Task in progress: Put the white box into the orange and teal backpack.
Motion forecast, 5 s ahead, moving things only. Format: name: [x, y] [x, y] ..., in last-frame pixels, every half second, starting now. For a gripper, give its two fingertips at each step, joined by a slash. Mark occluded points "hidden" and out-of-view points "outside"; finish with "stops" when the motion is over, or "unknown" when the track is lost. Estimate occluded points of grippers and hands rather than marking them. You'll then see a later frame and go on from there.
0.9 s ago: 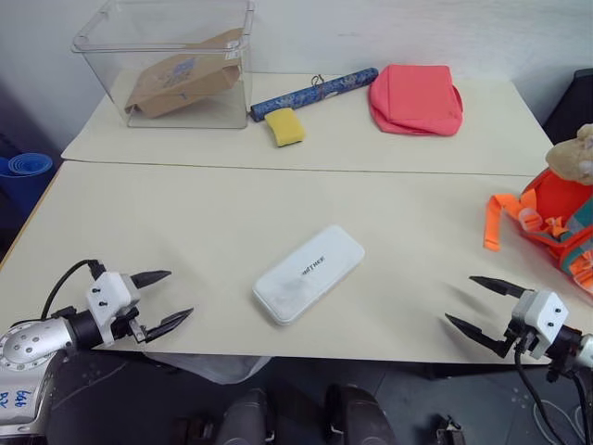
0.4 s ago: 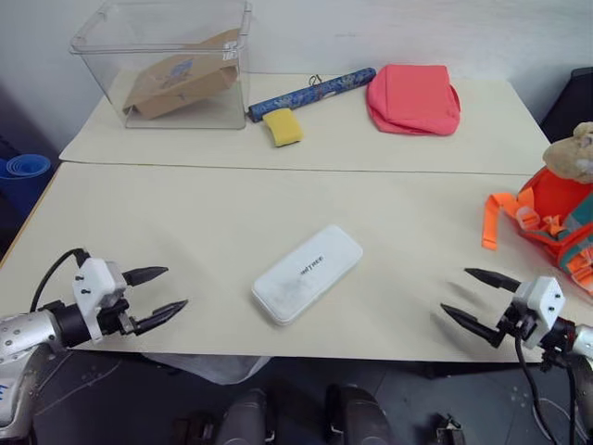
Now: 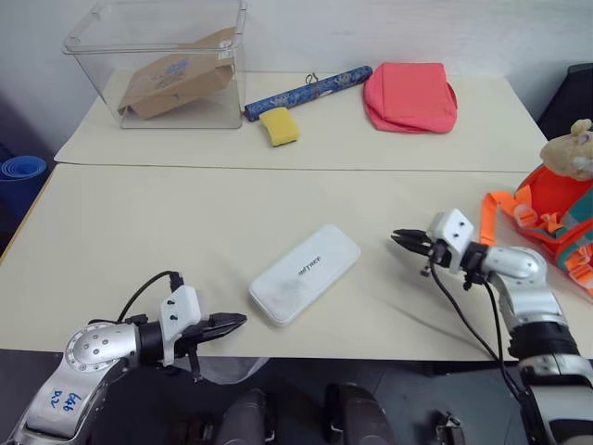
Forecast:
white box: [308, 274] [309, 273] [337, 281] [337, 281] [336, 280] [335, 280] [336, 283] [336, 278] [330, 268] [282, 220] [263, 197]
orange and teal backpack: [576, 222] [576, 222] [576, 222] [576, 222] [576, 222] [576, 222] [576, 222] [576, 222] [580, 221] [511, 213] [460, 217]
beige plush hamster keychain: [574, 156] [574, 156] [574, 156] [578, 159] [582, 163] [586, 166] [586, 166] [573, 156] [575, 145] [438, 173] [391, 216]
left gripper: [246, 317]/[246, 320] [264, 306]/[266, 309] [275, 282]/[276, 285] [292, 281]/[294, 279] [308, 280]/[311, 273] [320, 280]/[323, 272] [314, 279]/[317, 286] [309, 272]/[311, 285] [303, 263]/[305, 277] [258, 222]/[261, 235] [238, 201]/[243, 215]
right gripper: [393, 232]/[391, 236] [355, 240]/[355, 244] [397, 284]/[397, 288] [396, 282]/[396, 286] [395, 280]/[395, 284] [393, 280]/[393, 285] [486, 281]/[463, 295] outside [560, 182]/[540, 188] [451, 225]/[435, 234] [432, 252]/[422, 261]

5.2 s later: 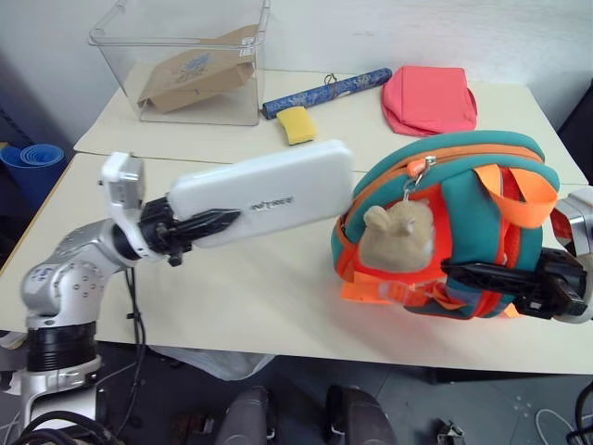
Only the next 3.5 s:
orange and teal backpack: [445, 222] [449, 223] [451, 223] [445, 220] [447, 215] [439, 215] [420, 217] [428, 210]
beige plush hamster keychain: [397, 236] [395, 235] [387, 232] [372, 225] [376, 217] [361, 223] [281, 223] [302, 237]
left gripper: [237, 198]/[242, 212] [313, 197]/[316, 212] [382, 192]/[385, 208] [393, 174]/[395, 213] [344, 189]/[345, 243] [355, 203]/[361, 237] [271, 212]/[276, 227] [292, 223]/[301, 248]
right gripper: [448, 258]/[441, 267] [438, 258]/[429, 267] [432, 260]/[424, 269] [423, 253]/[415, 262] [411, 246]/[403, 254] [411, 245]/[403, 253] [418, 251]/[410, 260] [423, 237]/[415, 244]

